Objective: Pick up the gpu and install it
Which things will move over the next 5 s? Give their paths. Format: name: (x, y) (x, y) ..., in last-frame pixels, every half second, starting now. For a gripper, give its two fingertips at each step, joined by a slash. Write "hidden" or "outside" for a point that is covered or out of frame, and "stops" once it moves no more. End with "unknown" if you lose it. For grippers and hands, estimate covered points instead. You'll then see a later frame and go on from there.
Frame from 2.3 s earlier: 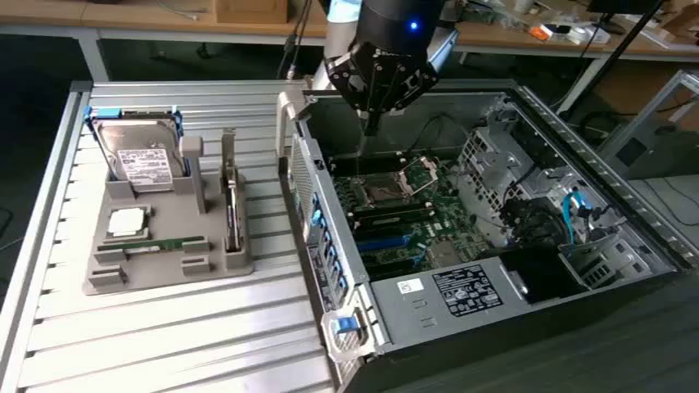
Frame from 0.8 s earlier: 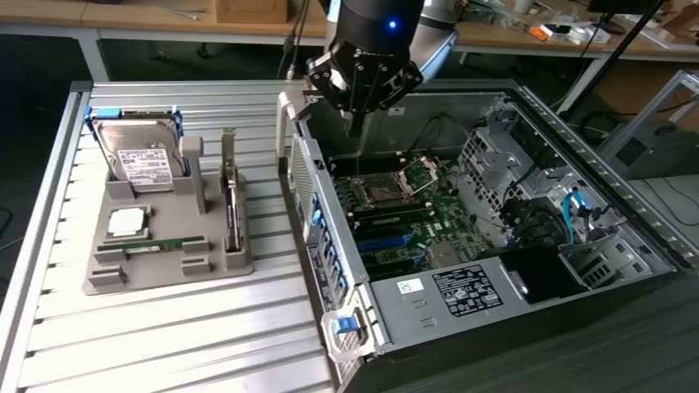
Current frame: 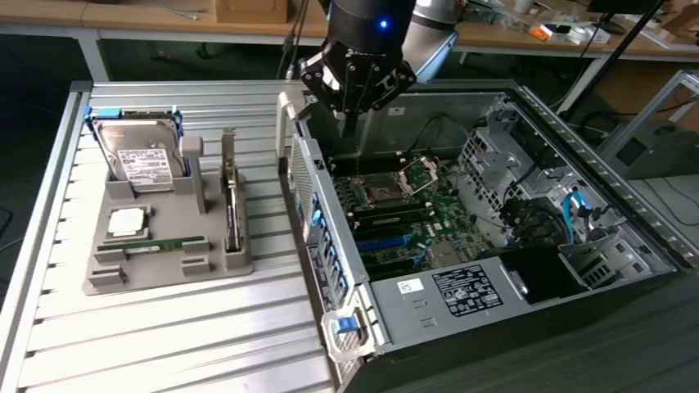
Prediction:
gripper: (345, 131)/(345, 131) (343, 131)/(343, 131) (341, 131)/(341, 131) (340, 131)/(340, 131) (339, 131)/(338, 131) (337, 131)/(336, 131) (336, 131)/(335, 131) (334, 131)/(334, 131) stops

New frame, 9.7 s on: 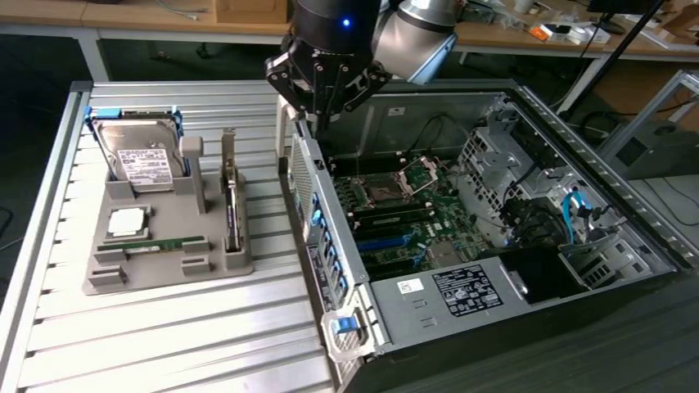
gripper: (319, 132)/(319, 132) (318, 133)/(318, 133) (317, 133)/(316, 133) (315, 133)/(314, 133) (313, 133)/(313, 133) (312, 133)/(311, 133) (311, 133)/(310, 133) stops

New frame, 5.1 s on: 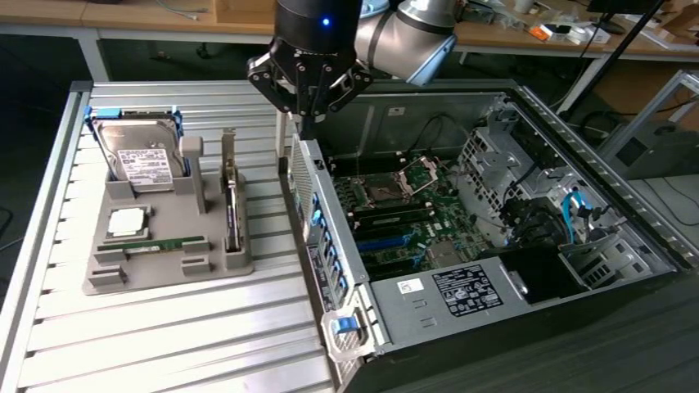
gripper: (305, 133)/(305, 133) (304, 133)/(304, 133) (303, 134)/(302, 134) (301, 134)/(301, 134) (299, 134)/(299, 134) (296, 134)/(296, 134) (294, 134)/(293, 134) (291, 134)/(291, 134) (288, 134)/(288, 134) stops

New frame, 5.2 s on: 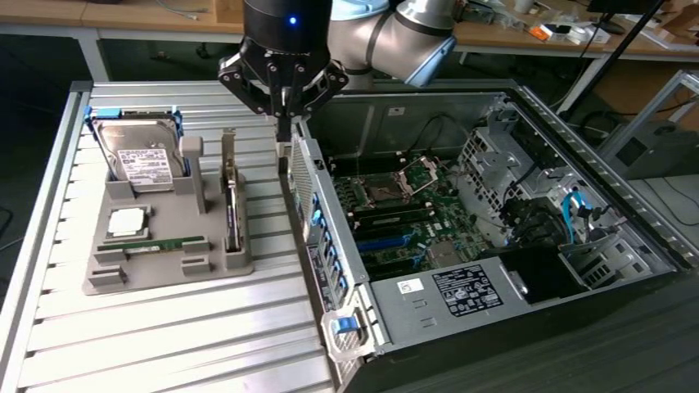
gripper: (283, 135)/(283, 135) (281, 135)/(281, 135) (279, 135)/(279, 135) (277, 135)/(276, 135) (275, 135)/(274, 135) (273, 135)/(272, 135) (271, 135)/(271, 135) (270, 136)/(269, 136) (268, 136)/(268, 136) (265, 136)/(265, 136) (263, 136)/(262, 136)

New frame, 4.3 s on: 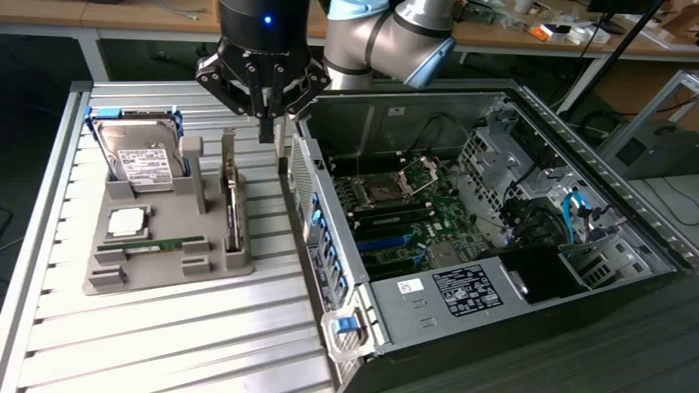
gripper: (266, 136)/(266, 136) (264, 136)/(263, 136) (261, 136)/(260, 136) (259, 136)/(259, 136) (257, 136)/(257, 136) (255, 136)/(255, 136) (254, 137)/(253, 137) (252, 137)/(252, 137) (250, 137)/(249, 137) stops

